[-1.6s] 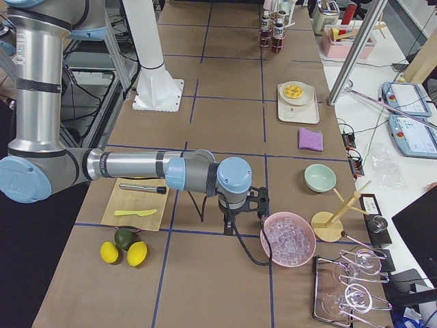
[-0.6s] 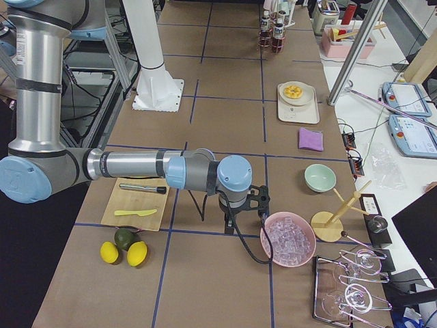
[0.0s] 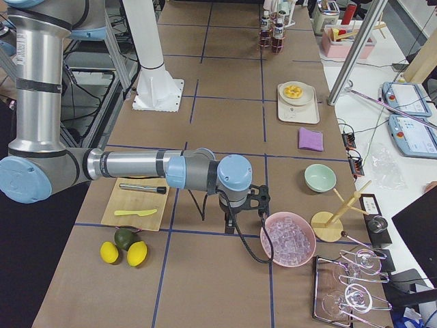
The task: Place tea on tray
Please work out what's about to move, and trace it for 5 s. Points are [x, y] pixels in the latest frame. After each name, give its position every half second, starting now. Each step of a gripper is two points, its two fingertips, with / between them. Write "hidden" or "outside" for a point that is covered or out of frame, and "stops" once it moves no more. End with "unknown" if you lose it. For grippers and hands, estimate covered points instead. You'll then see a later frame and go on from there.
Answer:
robot's left gripper: outside outside outside outside outside outside/[261, 2] [262, 3]/[262, 9] [265, 8]/[265, 15] stops
robot's right gripper: [232, 203]/[230, 228] [234, 201]/[232, 226] [235, 200]/[233, 226] [235, 200]/[233, 225] [239, 198]/[237, 223] [240, 198]/[239, 223] [241, 197]/[239, 222] stops

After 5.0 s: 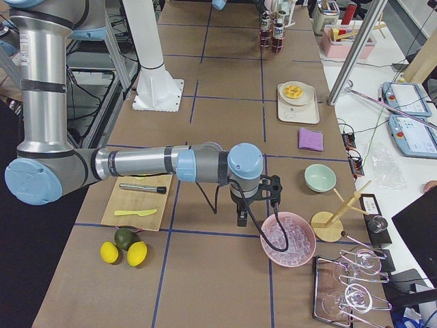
dark tea bottle with white cap: [265, 30] [264, 30] [264, 30] [264, 28] [264, 25] [265, 21] [264, 17] [262, 17] [257, 20] [252, 23] [249, 36]
robot's left gripper: [266, 11]/[266, 17] [266, 12]/[267, 17] [266, 14]/[266, 17] [265, 14]/[265, 16] [267, 11]/[267, 13] [269, 6]/[269, 9] [270, 2]/[270, 4] outside outside outside/[257, 2] [248, 26]/[248, 28]

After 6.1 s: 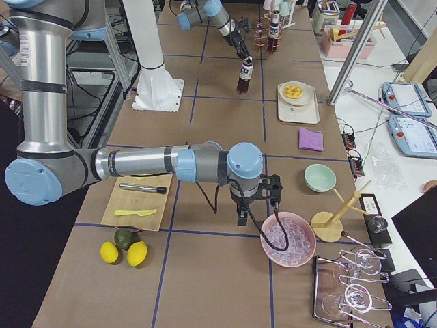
dark tea bottle with white cap: [245, 76] [245, 79] [243, 82] [241, 85] stops
robot's left gripper: [250, 60]/[249, 63] [249, 64]/[249, 67] [248, 66]/[247, 70] [247, 66]/[246, 71] [246, 61]/[245, 69] [249, 46]/[248, 52] [254, 31]/[253, 38] [247, 14]/[246, 21] outside/[245, 3] outside outside
robot's right gripper: [243, 195]/[242, 220] [243, 195]/[242, 220] [243, 195]/[242, 220] [243, 195]/[242, 220] [245, 193]/[244, 219] [256, 181]/[258, 206] [268, 147]/[272, 168] [271, 106]/[273, 124] [259, 77]/[259, 93] [245, 60]/[243, 73] [238, 60]/[236, 72]

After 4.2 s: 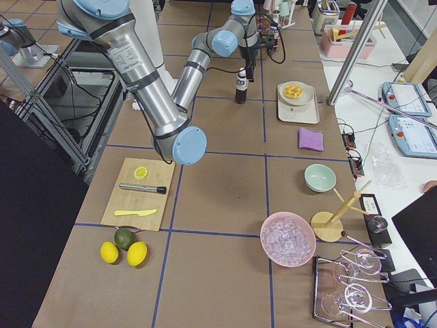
dark tea bottle with white cap: [241, 86] [241, 86] [241, 86] [241, 86] [241, 86] [241, 86] [242, 85] [242, 82] [246, 81] [266, 87] [286, 92]
robot's right gripper: [253, 67]/[252, 82] [241, 58]/[239, 70] [238, 62]/[236, 72] [242, 63]/[240, 72] [243, 66]/[242, 74] [244, 69]/[244, 76] [244, 72]/[243, 77] [243, 72]/[243, 75] [246, 66]/[246, 70] [272, 69]/[272, 73] [297, 75]/[298, 79]

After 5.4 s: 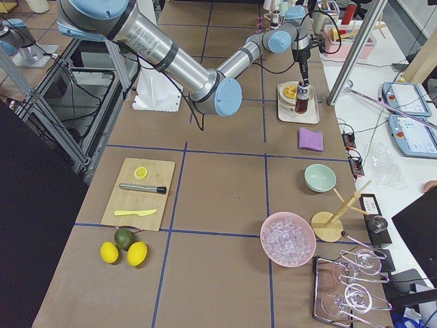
robot's right gripper: [305, 80]/[306, 84] [307, 84]/[307, 88] [305, 85]/[306, 89] [304, 80]/[306, 90] [301, 71]/[303, 84] [277, 77]/[280, 90] [267, 104]/[271, 121] [252, 154]/[259, 175] [237, 197]/[243, 222] [242, 213]/[244, 239] [244, 211]/[246, 236]

